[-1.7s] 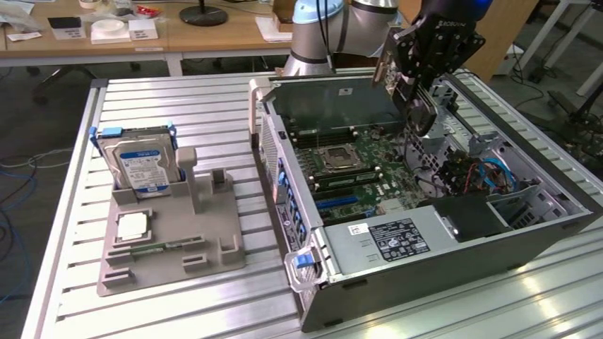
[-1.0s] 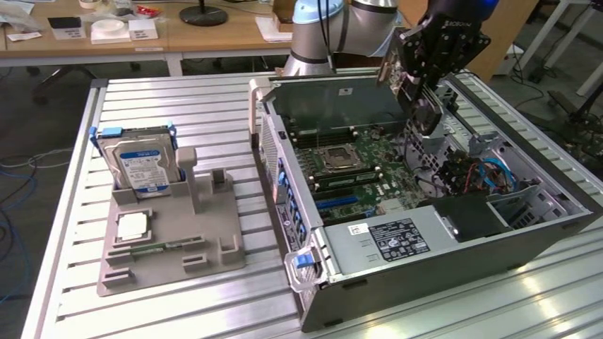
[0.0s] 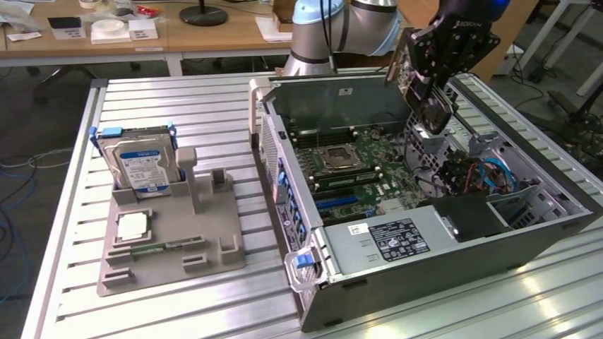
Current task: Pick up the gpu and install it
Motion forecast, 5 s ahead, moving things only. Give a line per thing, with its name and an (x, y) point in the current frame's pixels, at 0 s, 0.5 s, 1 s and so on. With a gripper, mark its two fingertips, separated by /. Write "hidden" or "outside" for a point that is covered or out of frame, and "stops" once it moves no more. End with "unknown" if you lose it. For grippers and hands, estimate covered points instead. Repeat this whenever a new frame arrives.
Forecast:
graphics card: (420, 88) (423, 87) (424, 87) (425, 87) (428, 86) (432, 86) (432, 86) (432, 86) (434, 86) (436, 85) (438, 85)
gripper: (431, 94)/(421, 94) (435, 93)/(425, 94) (437, 93)/(428, 94) (437, 93)/(428, 94) (441, 93)/(431, 94) (444, 93)/(434, 93) (444, 93)/(434, 93) (444, 93)/(435, 93) (446, 92)/(437, 93) (449, 92)/(440, 93) (453, 92)/(444, 92)

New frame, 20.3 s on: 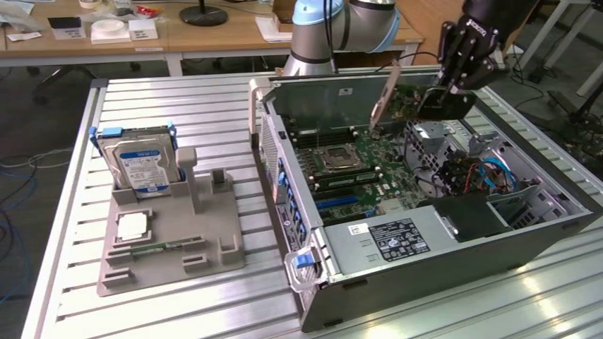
graphics card: (423, 101) (423, 104) (423, 107) (422, 108) (420, 110) (417, 112) (414, 115) (411, 117) (408, 120) (406, 122) (405, 124)
gripper: (439, 96)/(444, 102) (438, 97)/(444, 104) (438, 99)/(444, 106) (438, 99)/(444, 106) (435, 101)/(442, 108) (432, 103)/(438, 110) (431, 104)/(436, 111) (424, 108)/(430, 115) (420, 112)/(425, 119) stops

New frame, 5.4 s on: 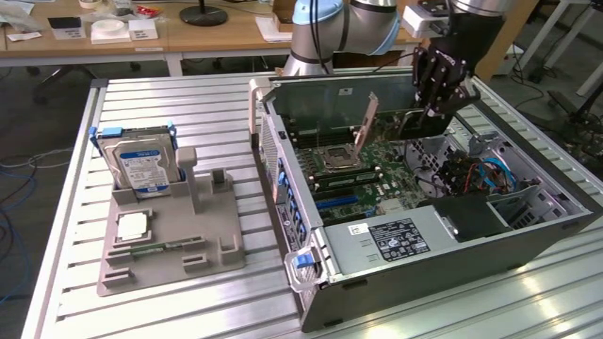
graphics card: (404, 125) (403, 127) (402, 129) (401, 131) (399, 135) (399, 135) (399, 135) (397, 135) stops
gripper: (417, 117)/(423, 124) (416, 121)/(421, 128) (415, 123)/(420, 130) (415, 123)/(420, 130) (413, 127)/(418, 134) (413, 127)/(418, 134) (412, 128)/(417, 134) (411, 128)/(416, 134) (408, 127)/(413, 134) stops

